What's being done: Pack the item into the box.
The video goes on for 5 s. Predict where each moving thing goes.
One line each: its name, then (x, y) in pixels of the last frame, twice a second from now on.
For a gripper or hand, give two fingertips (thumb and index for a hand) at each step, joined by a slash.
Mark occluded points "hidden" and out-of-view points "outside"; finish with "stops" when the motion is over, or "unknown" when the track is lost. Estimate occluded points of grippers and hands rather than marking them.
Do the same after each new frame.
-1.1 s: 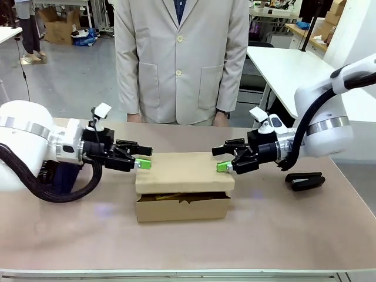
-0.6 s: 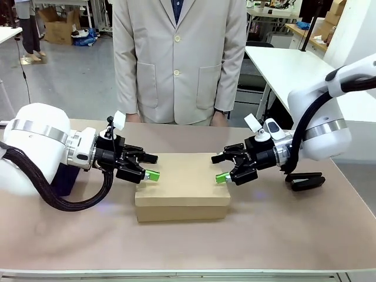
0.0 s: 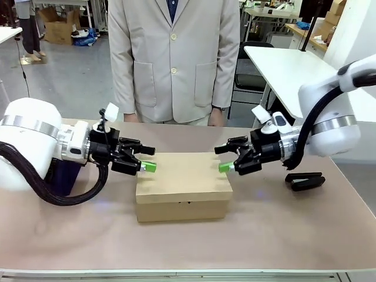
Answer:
cardboard box with hinged lid: (183, 187) (183, 187) (183, 187) (183, 187) (183, 187) (183, 187) (182, 185) (176, 176) (179, 161) (182, 158) (183, 161)
hand on the left: (140, 133)/(136, 139) (138, 133)/(134, 139) (137, 133)/(133, 139) (144, 132)/(139, 139) (149, 131)/(145, 138) (153, 119)/(150, 125) (142, 122)/(143, 133) (154, 134)/(151, 148) (143, 152)/(151, 163) (149, 142)/(151, 153) (158, 125)/(155, 134)
hand on the right: (208, 129)/(211, 136) (209, 129)/(212, 137) (208, 130)/(211, 138) (212, 131)/(215, 138) (215, 131)/(219, 139) (216, 120)/(216, 127) (231, 130)/(220, 144) (230, 151)/(219, 170) (214, 125)/(208, 140) (204, 121)/(207, 132) (205, 127)/(208, 137)
robot's left gripper: (155, 167)/(155, 150) (129, 144)/(135, 134) (103, 136)/(115, 140) (26, 121)/(35, 144) (16, 120)/(27, 145) stops
robot's right gripper: (215, 151)/(220, 166) (235, 134)/(238, 138) (255, 135)/(257, 128) (325, 146)/(334, 126) (335, 145)/(344, 124) stops

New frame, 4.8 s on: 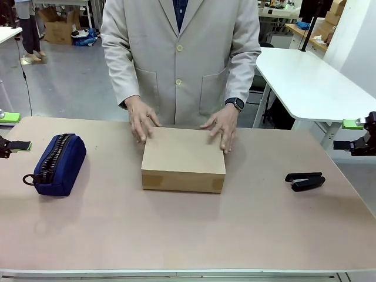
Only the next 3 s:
hand on the left: (160, 125)/(152, 136) (155, 125)/(158, 131) (156, 128)/(159, 133) (157, 132)/(159, 136) (152, 125)/(150, 129) (145, 128)/(141, 134) (138, 133)/(134, 139)
hand on the right: (201, 126)/(210, 135) (210, 129)/(206, 140) (207, 134)/(204, 142) (209, 135)/(205, 143) (204, 124)/(206, 130) (206, 125)/(210, 132) (208, 130)/(211, 138)

